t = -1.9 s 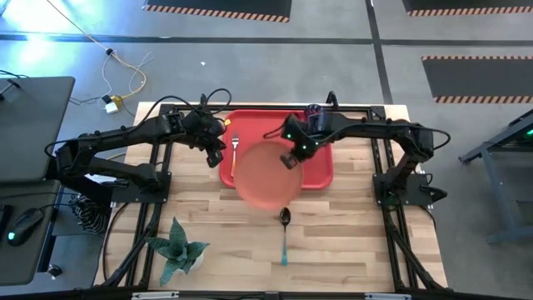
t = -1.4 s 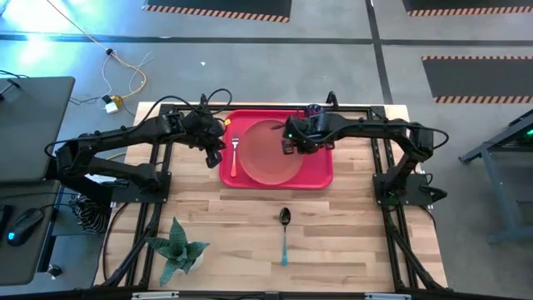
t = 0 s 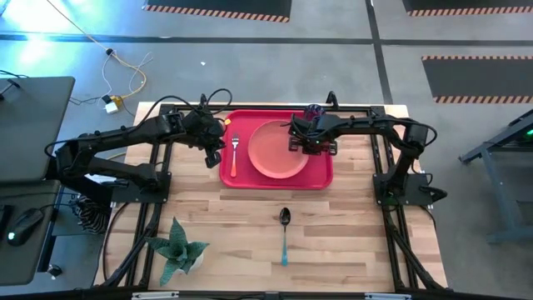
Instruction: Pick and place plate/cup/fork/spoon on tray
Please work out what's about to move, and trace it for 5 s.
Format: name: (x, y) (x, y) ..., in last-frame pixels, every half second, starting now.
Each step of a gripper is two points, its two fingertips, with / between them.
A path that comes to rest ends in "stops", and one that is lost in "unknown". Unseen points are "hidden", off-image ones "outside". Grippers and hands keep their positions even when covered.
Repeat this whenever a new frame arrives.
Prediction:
robot's left gripper: (224, 144)/(225, 146) (225, 144)/(225, 146) (225, 144)/(225, 146) (225, 144)/(225, 146) (226, 143)/(226, 145) (235, 131)/(236, 132) (233, 123)/(234, 124) (232, 122)/(233, 122) (232, 122)/(233, 122) (231, 121)/(233, 121) (236, 116)/(237, 116)
robot's right gripper: (308, 153)/(308, 153) (310, 153)/(310, 153) (308, 153)/(312, 153) (308, 151)/(312, 151) (307, 135)/(311, 135) (313, 113)/(316, 111) (307, 109)/(310, 107) (303, 120)/(305, 118) stops

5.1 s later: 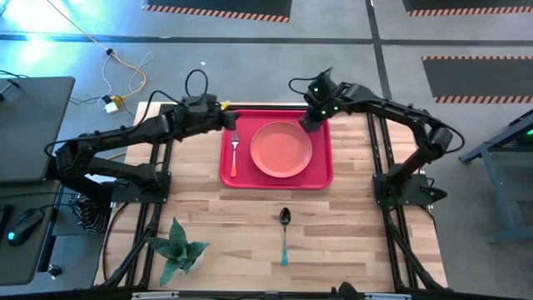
robot's left gripper: (239, 113)/(240, 113) (243, 105)/(244, 105) (252, 104)/(253, 105) (270, 126)/(271, 128) (277, 152)/(279, 153) (277, 174)/(279, 174) (272, 187)/(276, 189) (276, 202)/(283, 203) (280, 215)/(287, 216) (280, 225)/(288, 226) (280, 234)/(287, 235)
robot's right gripper: (304, 121)/(307, 119) (312, 110)/(314, 108) (318, 111)/(321, 109) (331, 124)/(334, 122) (343, 132)/(347, 130) stops

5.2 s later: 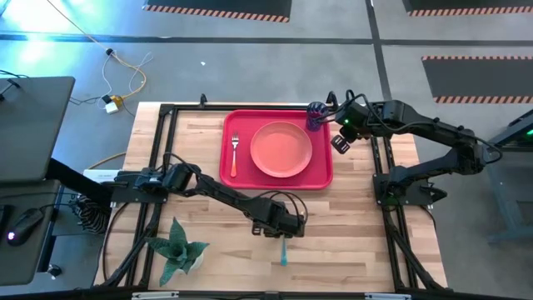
spoon with teal handle: (285, 237) (282, 236) (278, 233) (274, 229) (272, 218) (267, 194) (253, 161) (248, 142) (246, 150) stops
robot's left gripper: (279, 234)/(286, 235) (275, 231)/(280, 232) (271, 225)/(273, 226) (272, 225)/(272, 225) (273, 217)/(273, 217) (268, 192)/(268, 192) (254, 158)/(254, 158) (249, 136)/(249, 136) (246, 145)/(246, 145) (244, 149)/(244, 149) (242, 152)/(243, 152)

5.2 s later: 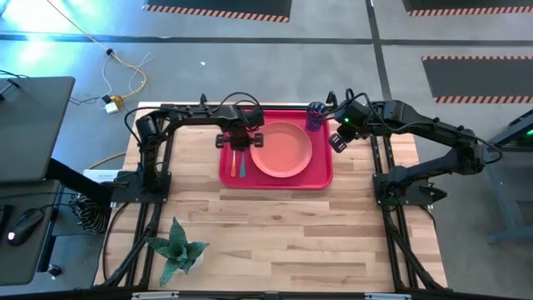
robot's left gripper: (243, 150)/(243, 150) (244, 151)/(244, 151) (243, 152)/(243, 152) (242, 151)/(243, 151) (242, 152)/(244, 152) (242, 149)/(244, 149) (244, 140)/(246, 140) (241, 137)/(242, 138) (224, 154)/(225, 156) (212, 166)/(213, 168) (212, 169)/(213, 171)
robot's right gripper: (339, 131)/(342, 128) (339, 131)/(342, 128) (339, 131)/(342, 128) (339, 131)/(342, 128) (339, 131)/(342, 128) (339, 131)/(342, 128) (339, 131)/(342, 128) (339, 131)/(342, 129) (335, 134)/(338, 132) (321, 123)/(324, 122) (317, 120)/(320, 118)

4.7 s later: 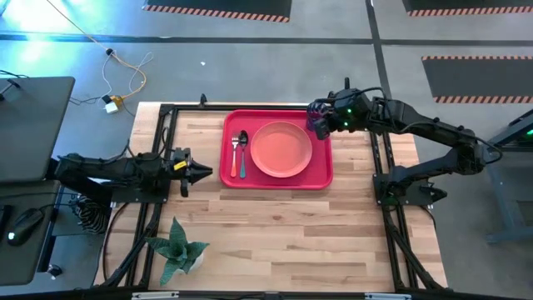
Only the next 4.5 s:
robot's right gripper: (317, 120)/(320, 119) (326, 111)/(329, 109) (349, 124)/(351, 121) (341, 152)/(342, 150) (336, 165)/(336, 162) (335, 169)/(335, 166) stops

